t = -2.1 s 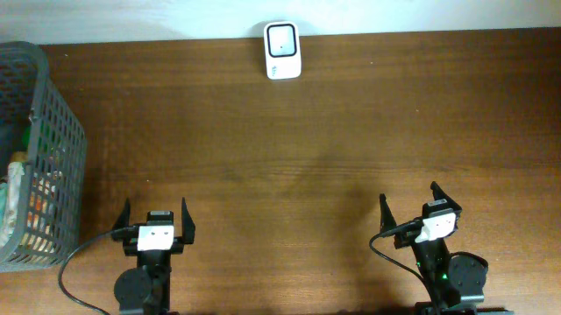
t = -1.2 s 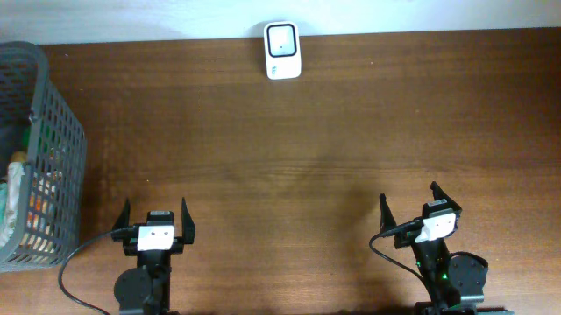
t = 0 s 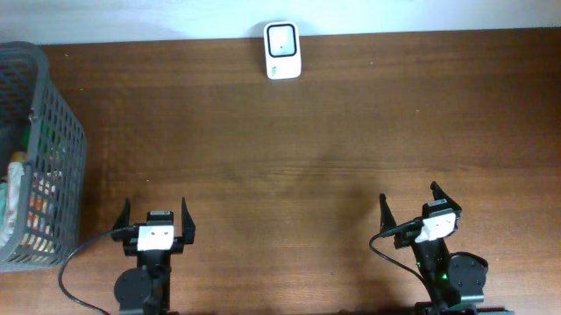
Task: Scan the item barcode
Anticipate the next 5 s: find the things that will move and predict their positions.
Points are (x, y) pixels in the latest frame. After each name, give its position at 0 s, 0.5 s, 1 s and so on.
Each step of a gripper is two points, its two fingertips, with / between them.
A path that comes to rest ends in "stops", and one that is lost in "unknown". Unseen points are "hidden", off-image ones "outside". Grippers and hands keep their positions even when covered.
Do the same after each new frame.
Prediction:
robot's left gripper: (129, 200)/(179, 199) (132, 198)/(182, 197) (122, 165)/(176, 167) (116, 88)/(171, 92) outside/(14, 39) outside outside/(5, 116) (10, 157)/(41, 127) (29, 154)/(60, 130) (39, 153)/(59, 137) outside/(18, 106)

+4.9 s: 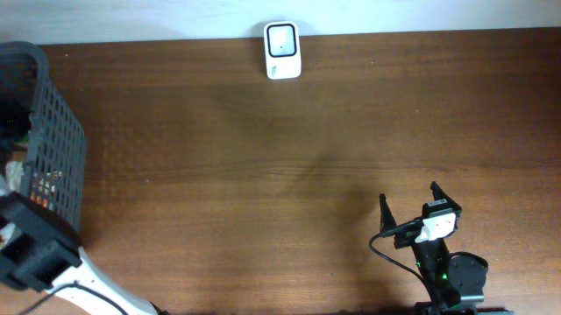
green-lidded jar: (24, 136) hidden (271, 128) (291, 156) (300, 156) stops
robot's left gripper: (15, 138)/(37, 120) outside (200, 82)/(230, 90) (286, 142)/(299, 164) (316, 141)/(315, 171) (312, 95)/(327, 133) (42, 49)/(93, 30) outside outside/(14, 149) outside/(34, 168) outside/(35, 171)

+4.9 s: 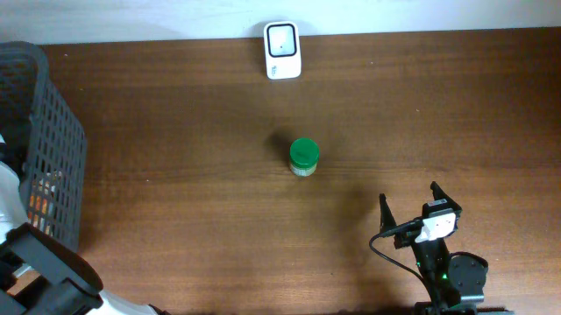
white tube with gold cap: hidden hidden hidden hidden hidden hidden (238, 180) (256, 175) (261, 172) stops
robot's left gripper: outside/(34, 171) outside/(31, 166) (13, 189)/(32, 182) (9, 182)/(10, 182) outside (89, 102)/(89, 102) (220, 149)/(220, 149) (236, 158)/(265, 157) (203, 100)/(248, 94) outside/(27, 99) outside/(6, 177)

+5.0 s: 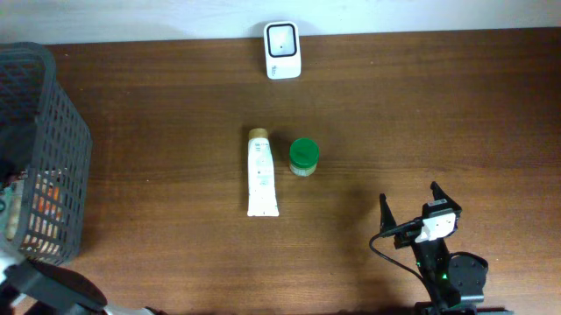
small orange packet: (47, 201) (47, 201) (52, 203) (55, 204) hidden hidden (231, 164) (235, 168) stops
robot's left gripper: outside/(6, 177) (15, 214)/(38, 192) (42, 211)/(56, 197) (57, 204)/(57, 204) outside (113, 100)/(113, 100) (223, 145)/(223, 145) (212, 163)/(238, 151) (56, 86)/(98, 59) outside outside/(2, 196)

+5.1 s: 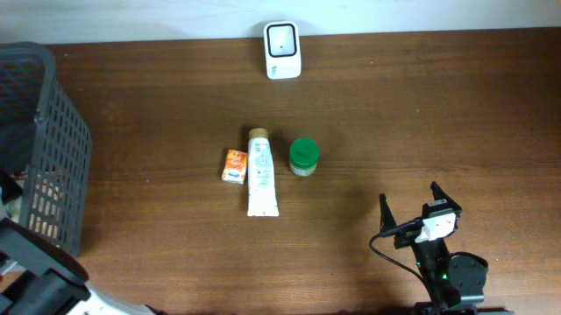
teal packet: (4, 212) hidden hidden hidden (118, 79) (165, 123) (211, 168) stops
robot's left gripper: outside/(5, 200) outside/(18, 213) outside/(1, 224) outside (163, 109)/(164, 109) (209, 165)/(210, 164) (191, 127)/(221, 115) outside outside/(11, 169) (18, 208)/(53, 188) (37, 220)/(67, 203)

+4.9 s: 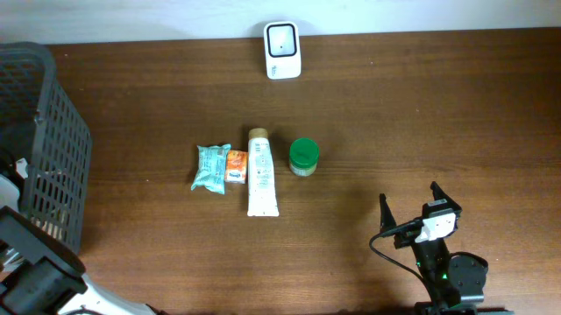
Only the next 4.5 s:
green-lidded jar: (303, 157) (303, 157) (303, 157) (303, 157) (303, 157) (303, 157) hidden hidden hidden (282, 159)
tan and brown pouch: (33, 213) (30, 211) (7, 207) (26, 108) (202, 109) (338, 129) (337, 161) (326, 169) (326, 174) (328, 176)
robot's left gripper: (36, 221)/(69, 201) (49, 212)/(49, 212) (4, 189)/(4, 189) outside (238, 77)/(238, 77) (342, 109)/(342, 109) (341, 141)/(341, 141) (324, 153)/(324, 153) (307, 157)/(336, 143) (280, 116)/(324, 122)

